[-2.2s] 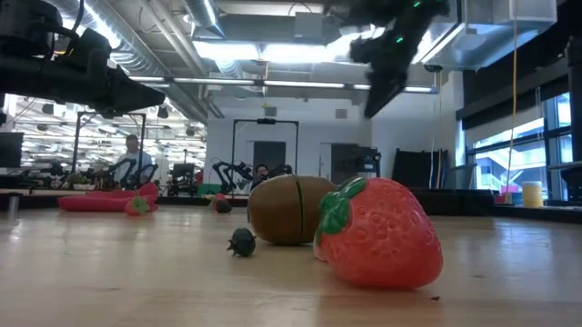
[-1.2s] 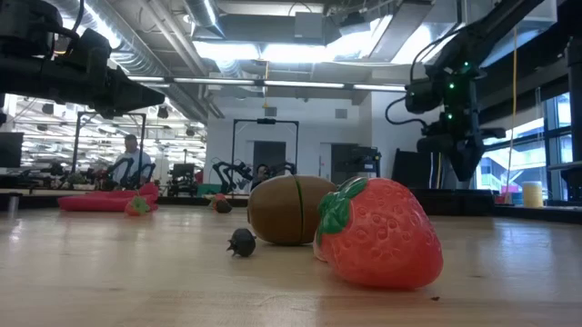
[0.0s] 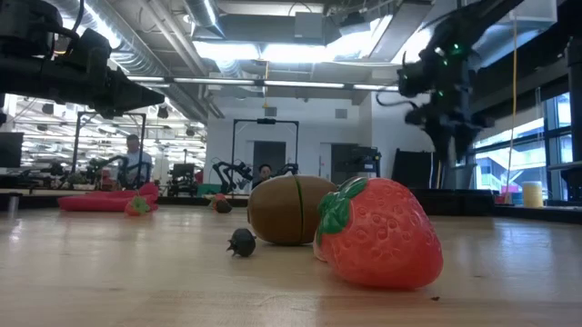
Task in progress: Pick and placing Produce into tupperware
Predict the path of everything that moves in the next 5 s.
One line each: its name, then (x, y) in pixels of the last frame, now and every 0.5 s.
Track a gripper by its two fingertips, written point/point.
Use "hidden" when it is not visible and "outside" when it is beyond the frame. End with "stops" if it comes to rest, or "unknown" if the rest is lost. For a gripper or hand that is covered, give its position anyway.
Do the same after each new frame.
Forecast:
robot's right gripper: (440, 163)/(455, 164) (340, 93)/(349, 103) (305, 69)/(311, 83) (280, 122)/(285, 129) (271, 148)/(275, 150) (261, 177)/(266, 180) (259, 193)/(264, 190) (261, 195)/(266, 188) (258, 201)/(265, 194) (252, 202)/(267, 198) (246, 213)/(264, 209)

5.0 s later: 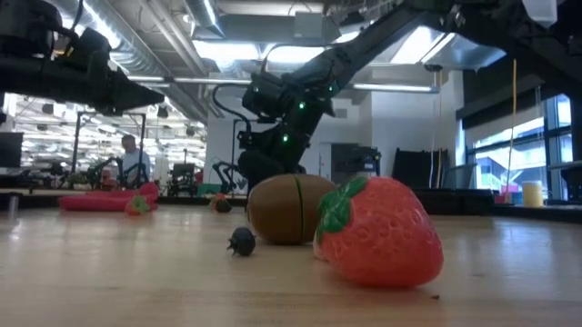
small red berry: hidden hidden hidden (324, 162) (388, 166) (416, 186) hidden hidden hidden hidden hidden
robot's right gripper: (246, 213)/(264, 209) (252, 213)/(261, 211) (267, 210)/(273, 208) (328, 152)/(333, 153) (391, 176)/(399, 174) (412, 196)/(422, 193) (414, 191)/(431, 186) (351, 120)/(367, 123) (323, 84)/(329, 96) (299, 115)/(301, 131) (300, 111)/(299, 129)

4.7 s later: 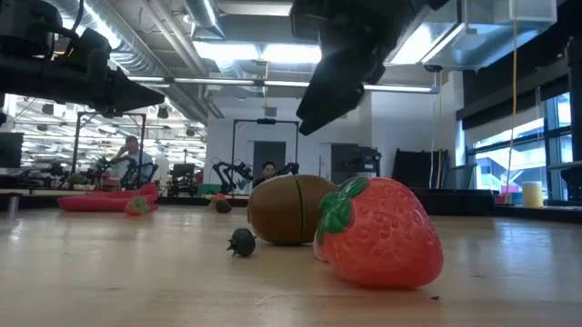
brown toy kiwi: (294, 210) (294, 210) (294, 210) (294, 210) (294, 210) (291, 209) (290, 186) (349, 143) (432, 116) (459, 161) hidden
robot's right gripper: (301, 118)/(302, 133) (302, 109)/(299, 129) (297, 105)/(296, 132) (298, 171)/(285, 183) (298, 201)/(281, 207) (290, 217)/(278, 217) (281, 208)/(276, 210) (333, 115)/(345, 120) (419, 120)/(440, 119) (457, 176)/(480, 169) (460, 190)/(481, 183)

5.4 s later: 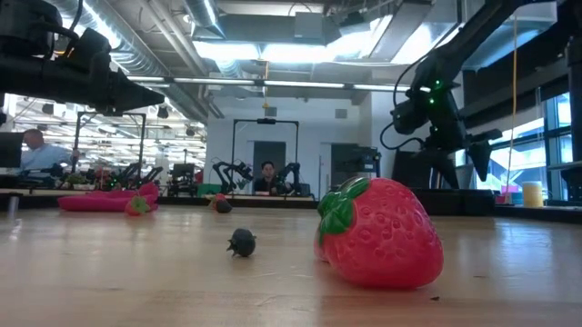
robot's right gripper: (457, 191)/(483, 182) (420, 149)/(446, 144) (344, 89)/(359, 101) (339, 109)/(329, 128) (292, 124)/(309, 170) (298, 103)/(297, 145) (342, 74)/(316, 134) (384, 148)/(329, 170) (407, 248)/(341, 225) (392, 242)/(345, 226) (387, 270)/(345, 247)

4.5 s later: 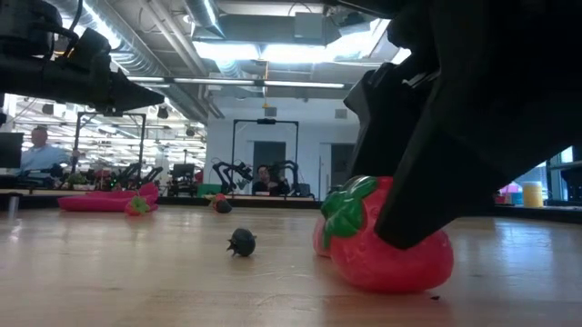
large toy strawberry: (387, 234) (388, 235) (387, 220) (372, 166) (353, 125) (335, 84) (384, 137) (414, 169) hidden hidden hidden
robot's right gripper: (392, 242)/(345, 226) (387, 270)/(345, 247) (382, 309)/(344, 273) (355, 180)/(355, 180) (310, 68)/(321, 67) (325, 95)/(339, 95) (382, 149)/(396, 144) (421, 193)/(433, 185) (427, 198)/(440, 188) (404, 173)/(421, 164) (331, 134)/(346, 131)

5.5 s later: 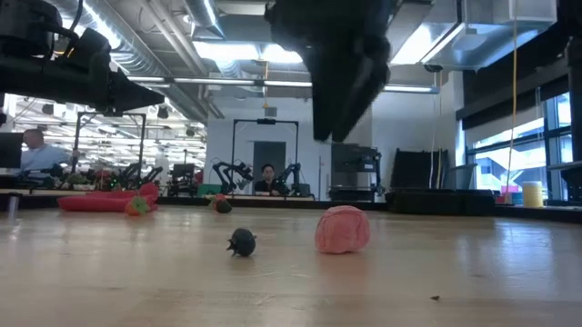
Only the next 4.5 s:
pink toy fruit: (342, 230) (342, 230) (351, 229) (360, 223) (358, 190) (360, 144) (381, 151) (389, 160) (395, 166) (397, 175)
robot's right gripper: (323, 143)/(338, 145) (302, 201)/(310, 203) (344, 258)/(345, 246) (349, 257)/(349, 251) (345, 203)/(348, 201) (356, 153)/(361, 152) (383, 165)/(390, 163) (386, 167)/(393, 165) (394, 176)/(401, 174) (393, 183)/(402, 180)

